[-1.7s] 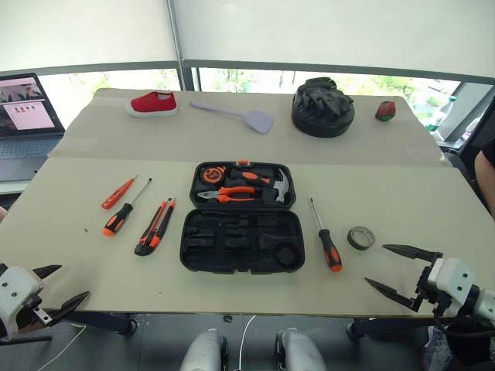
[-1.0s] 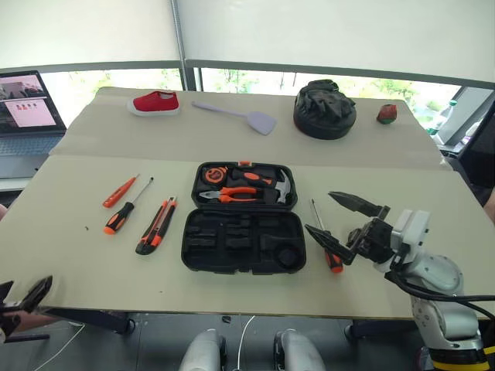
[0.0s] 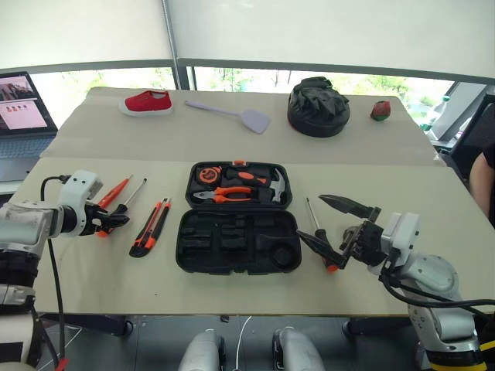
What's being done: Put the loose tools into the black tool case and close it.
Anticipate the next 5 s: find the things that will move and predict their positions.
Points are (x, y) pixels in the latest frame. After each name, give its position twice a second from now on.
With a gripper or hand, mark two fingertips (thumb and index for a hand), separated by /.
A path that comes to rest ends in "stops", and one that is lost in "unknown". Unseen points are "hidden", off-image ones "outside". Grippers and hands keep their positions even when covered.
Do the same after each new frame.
black and orange screwdriver: (123, 211) (169, 193) (210, 194) (230, 215) (230, 219) stops
black and orange screwdriver: (327, 240) (327, 240) (327, 240) (327, 240) (327, 240) (327, 240) (327, 240) (327, 240) (311, 230) (291, 217) (271, 205)
left gripper: (111, 212)/(130, 219) (162, 193)/(167, 201) (208, 194)/(205, 200) (230, 212)/(228, 218) (233, 215)/(232, 220) (240, 214)/(238, 219) (225, 202)/(225, 230) (204, 218)/(207, 254) (199, 219)/(206, 254) (197, 217)/(207, 250) (194, 214)/(208, 246)
right gripper: (319, 196)/(296, 230) (327, 183)/(304, 220) (325, 181)/(305, 218) (314, 190)/(298, 227) (314, 192)/(297, 227) (316, 192)/(299, 225) (366, 228)/(341, 253) (374, 244)/(346, 263) (346, 233)/(325, 249) (313, 218)/(301, 232) (280, 203)/(277, 216)
human hand: outside outside outside outside outside outside (490, 158)/(485, 156) (487, 142)/(479, 146) (483, 141)/(474, 147) (481, 139)/(470, 146) (478, 138)/(466, 146)

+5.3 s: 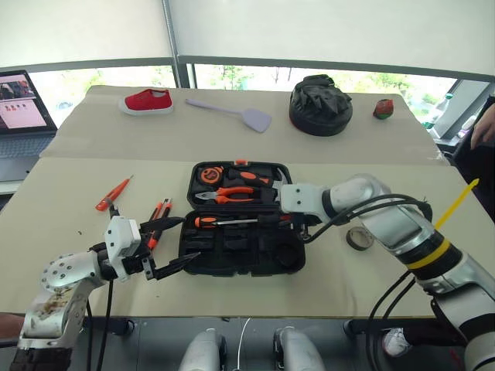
black and orange screwdriver: (261, 220) (252, 227) (254, 230) stops
orange voltage tester pen: (110, 196) (110, 196) (110, 196) (110, 196) (110, 196) (110, 196) (110, 196) (110, 196) (112, 197) (149, 188) (209, 237)
left gripper: (186, 220)/(200, 253) (183, 216)/(201, 248) (185, 212)/(202, 244) (184, 213)/(201, 245) (182, 215)/(200, 247) (137, 208)/(161, 228) (93, 201)/(122, 210) (88, 196)/(113, 200) (109, 194)/(120, 198) (148, 184)/(155, 190) (208, 232)/(207, 243)
right gripper: (267, 216)/(265, 225) (255, 223)/(254, 232) (263, 206)/(269, 230) (237, 219)/(240, 226) (231, 223)/(233, 228) (254, 208)/(248, 225) (277, 193)/(263, 221) (290, 183)/(272, 219) (289, 177)/(268, 216) (291, 187)/(273, 228) (293, 205)/(281, 248)

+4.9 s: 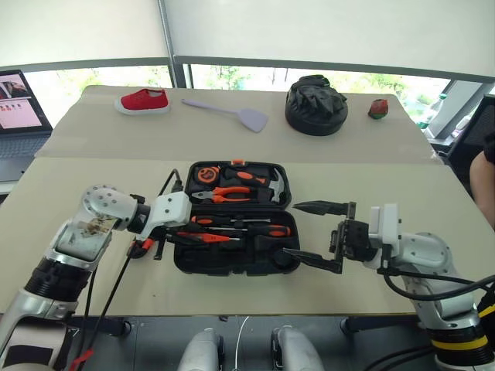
orange voltage tester pen: (207, 237) (213, 237) (217, 237) (220, 236) (221, 236) (223, 235) (219, 237) stops
left gripper: (207, 232)/(206, 243) (213, 232)/(210, 243) (217, 231)/(214, 242) (233, 214)/(224, 239) (220, 234)/(217, 242) (217, 232)/(216, 240) (187, 221)/(192, 230) (156, 209)/(168, 221) (119, 213)/(142, 223) (134, 209)/(161, 215) (143, 225)/(161, 229)
right gripper: (293, 206)/(282, 249) (290, 202)/(277, 245) (286, 201)/(273, 243) (285, 211)/(273, 253) (283, 207)/(272, 249) (286, 208)/(273, 248) (292, 210)/(279, 250) (298, 212)/(285, 252) (295, 205)/(284, 246) (288, 196)/(279, 239) (284, 196)/(275, 241)

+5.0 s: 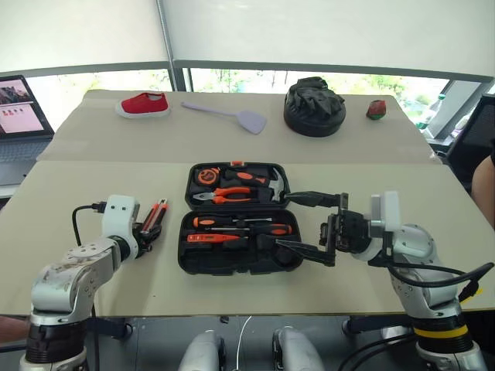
orange and black utility knife: (149, 229) (179, 202) (238, 252) (235, 254) (237, 258) (236, 259) stops
roll of black tape: hidden hidden (360, 238) (360, 238) (360, 238) (360, 238) (360, 238) (360, 238) (360, 238) (361, 239) (351, 244)
left gripper: (143, 225)/(161, 229) (178, 198)/(186, 210) (234, 245)/(233, 263) (232, 247)/(231, 265) (242, 249)/(242, 267) (244, 250)/(243, 259) (244, 251)/(243, 256) (222, 229)/(226, 240) (202, 220)/(209, 249) (212, 232)/(217, 274) (221, 237)/(225, 282)
right gripper: (284, 196)/(275, 241) (298, 200)/(290, 247) (320, 222)/(314, 265) (317, 222)/(310, 267) (313, 221)/(306, 264) (310, 221)/(302, 262) (308, 221)/(299, 261) (365, 232)/(345, 264) (387, 232)/(366, 262) (365, 235)/(355, 256) (349, 245)/(345, 253)

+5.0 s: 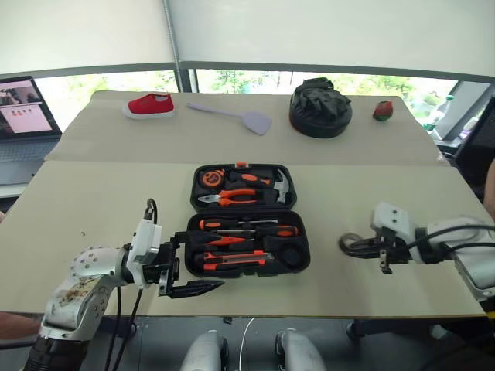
black and orange screwdriver: (234, 223) (234, 223) (234, 223) (234, 223) (234, 227) (232, 233) (232, 234) (231, 234) (230, 234) (234, 226) hidden
black and orange screwdriver: (261, 231) (261, 231) (261, 231) (261, 231) (261, 236) (260, 244) (259, 246) (258, 245) (258, 245) (261, 238) hidden
orange voltage tester pen: (221, 240) (221, 240) (221, 240) (221, 240) (220, 244) (217, 250) (216, 251) (216, 251) (216, 251) (220, 244) hidden
orange and black utility knife: (234, 260) (234, 260) (234, 260) (234, 260) (232, 265) (229, 271) (228, 273) (228, 273) (227, 273) (231, 265) hidden
roll of black tape: (351, 244) (295, 254) (294, 256) (293, 256) (292, 262) (290, 273) (289, 275) (289, 275) (288, 274) (292, 266) hidden
black tool case: (247, 222) (247, 222) (247, 222) (247, 222) (246, 226) (244, 233) (243, 235) (243, 234) (242, 234) (249, 218) (246, 245)
left gripper: (221, 237)/(225, 282) (220, 243)/(224, 287) (217, 240)/(222, 284) (170, 213)/(176, 222) (177, 207)/(182, 209) (181, 209)/(187, 213) (187, 205)/(192, 210) (195, 199)/(197, 204) (197, 195)/(197, 199) (189, 188)/(191, 193) (164, 225)/(178, 240)
right gripper: (349, 245)/(345, 253) (294, 254)/(289, 265) (285, 248)/(289, 272) (312, 202)/(307, 217) (310, 209)/(305, 217) (311, 228)/(307, 234) (306, 223)/(302, 228) (298, 213)/(296, 217) (294, 204)/(293, 209) (308, 199)/(306, 204) (325, 215)/(315, 238)

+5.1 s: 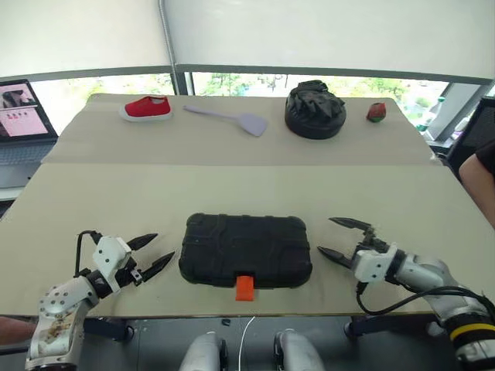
black tool case: (245, 252) (245, 252) (243, 244) (240, 231) stops
left gripper: (158, 234)/(175, 252) (184, 201)/(187, 205) (189, 217)/(190, 222) (177, 232)/(178, 235) (207, 218)/(208, 221) (258, 217)/(259, 220) (259, 220)/(260, 223) (254, 220)/(256, 223) stops
right gripper: (329, 219)/(317, 247) (317, 270)/(316, 273) (281, 273)/(280, 277) (285, 248)/(284, 251) (302, 248)/(301, 250) (298, 245)/(297, 248) (281, 245)/(280, 247) (271, 247)/(271, 250) (268, 250)/(267, 253) (275, 240)/(274, 242) (264, 233)/(263, 236)

